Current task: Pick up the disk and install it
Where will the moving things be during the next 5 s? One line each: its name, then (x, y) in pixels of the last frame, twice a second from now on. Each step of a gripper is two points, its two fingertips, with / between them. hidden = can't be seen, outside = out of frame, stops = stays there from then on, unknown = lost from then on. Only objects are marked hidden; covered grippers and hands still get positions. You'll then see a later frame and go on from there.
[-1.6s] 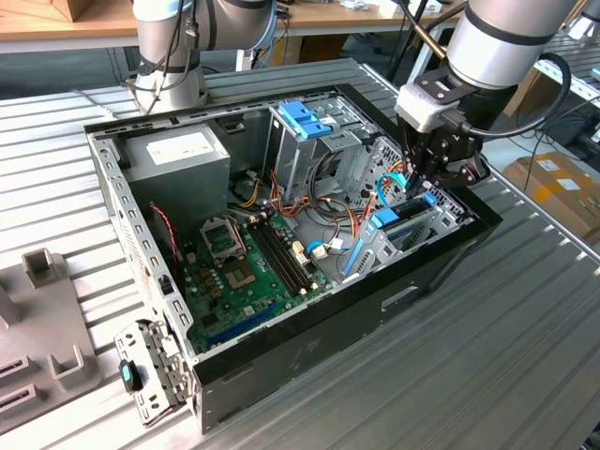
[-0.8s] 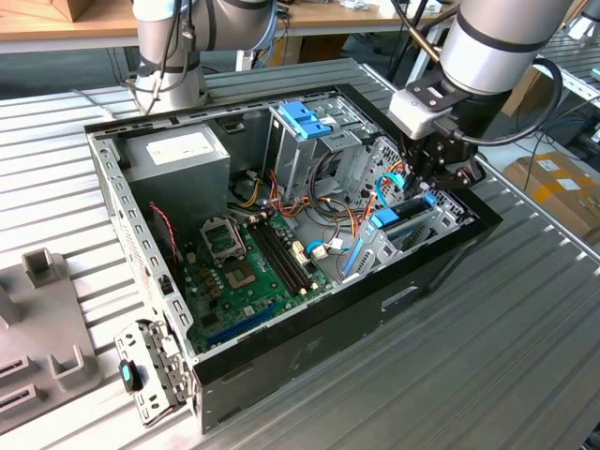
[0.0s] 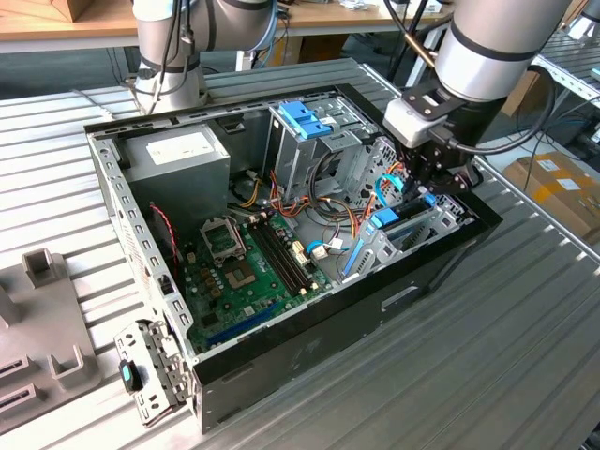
gripper: (413, 190)/(416, 193) (413, 192)/(416, 195) (413, 193)/(416, 196) (412, 194)/(415, 197) (412, 194)/(415, 197) (412, 194)/(415, 197) (411, 196)/(414, 199) (410, 197)/(414, 200) (410, 197)/(413, 200) (410, 197)/(413, 201) (406, 193)/(418, 205)

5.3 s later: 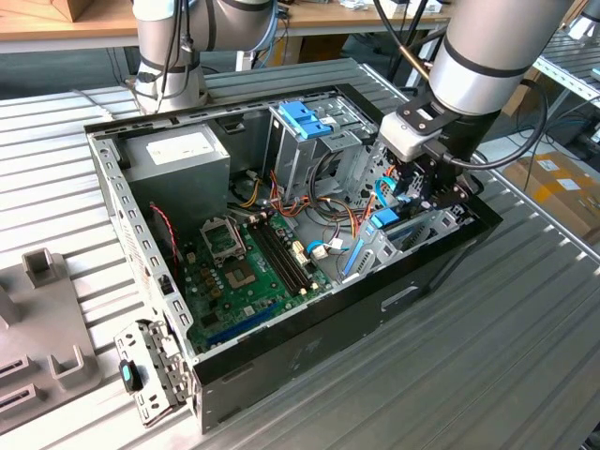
gripper: (404, 191)/(420, 207) (408, 184)/(425, 200) (412, 177)/(429, 193) (414, 173)/(431, 190) (411, 175)/(428, 192) (399, 181)/(416, 198) (398, 180)/(415, 198) (399, 176)/(416, 193) (406, 171)/(423, 188) (413, 170)/(429, 186) (413, 171)/(429, 187)

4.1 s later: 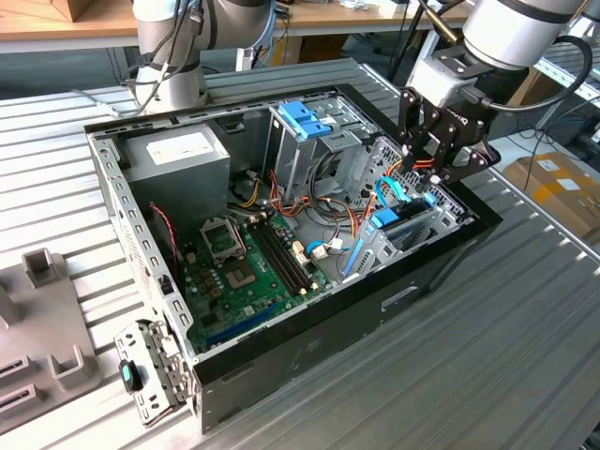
gripper: (409, 170)/(425, 186) (413, 170)/(429, 186) (414, 171)/(429, 187) (414, 171)/(429, 187) (414, 170)/(430, 187) (417, 168)/(433, 184) (420, 166)/(436, 182) stops

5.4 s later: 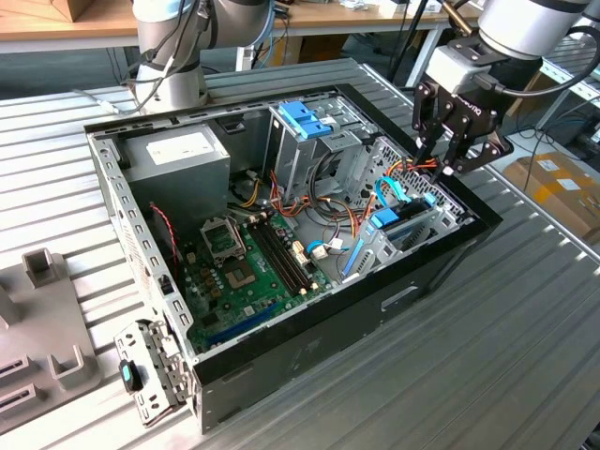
gripper: (422, 162)/(438, 178) (422, 162)/(438, 178) (423, 161)/(439, 177) (424, 161)/(440, 177) (424, 161)/(440, 177) (425, 160)/(441, 176) (426, 160)/(442, 176) (429, 159)/(445, 174) (432, 157)/(448, 173) (436, 155)/(453, 171) (437, 155)/(454, 170)

